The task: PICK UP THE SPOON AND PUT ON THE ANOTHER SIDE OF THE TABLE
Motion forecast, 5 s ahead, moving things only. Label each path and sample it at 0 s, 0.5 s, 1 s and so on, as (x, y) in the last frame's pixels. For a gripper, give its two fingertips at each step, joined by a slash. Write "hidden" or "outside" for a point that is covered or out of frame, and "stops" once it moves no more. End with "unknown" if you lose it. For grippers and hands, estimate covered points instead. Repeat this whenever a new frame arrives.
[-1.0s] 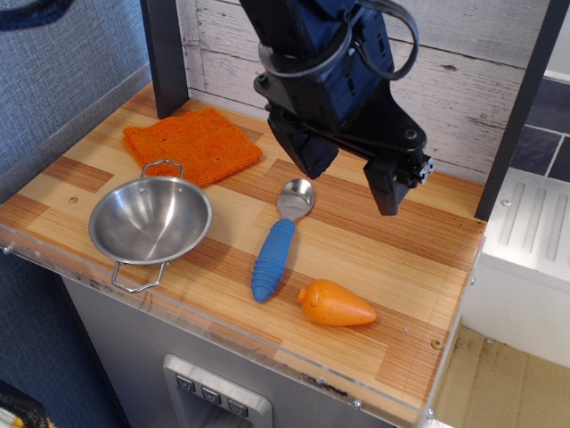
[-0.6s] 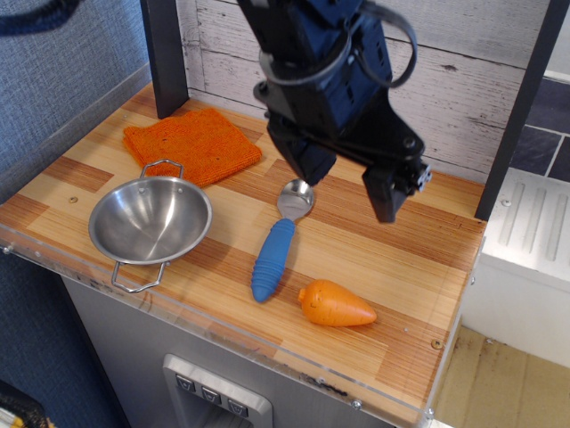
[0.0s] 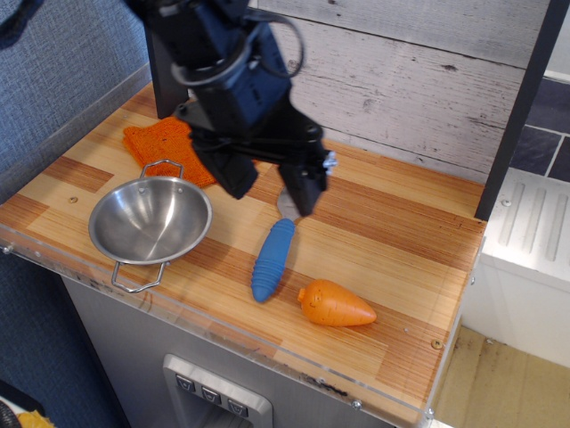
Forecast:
blue-handled spoon: (280, 240) (280, 240) (280, 240) (284, 242) (289, 225) (293, 203) (316, 190) (367, 190) (418, 191) (418, 216) (418, 221)
black robot gripper: (240, 196)/(305, 214) (229, 231)/(289, 248) (244, 239)/(305, 260) (264, 242)/(312, 261) (272, 227)/(311, 242) (276, 208)/(310, 218) (299, 197)/(331, 204) (349, 198)/(382, 205) (399, 200)/(434, 205) (401, 223)/(438, 229) (395, 232)/(445, 240)

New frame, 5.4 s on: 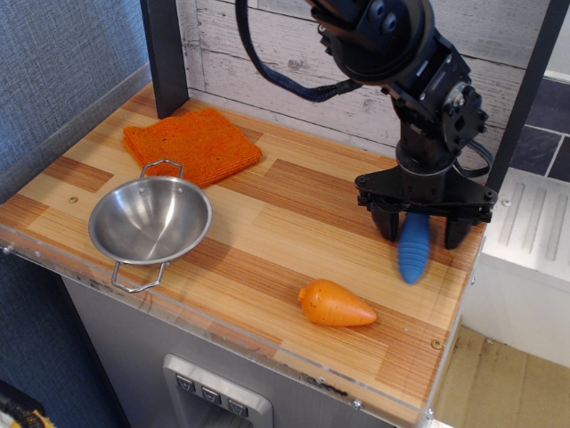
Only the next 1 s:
black robot gripper: (390, 240)/(452, 248) (386, 229)/(455, 238) (377, 196)/(451, 199)

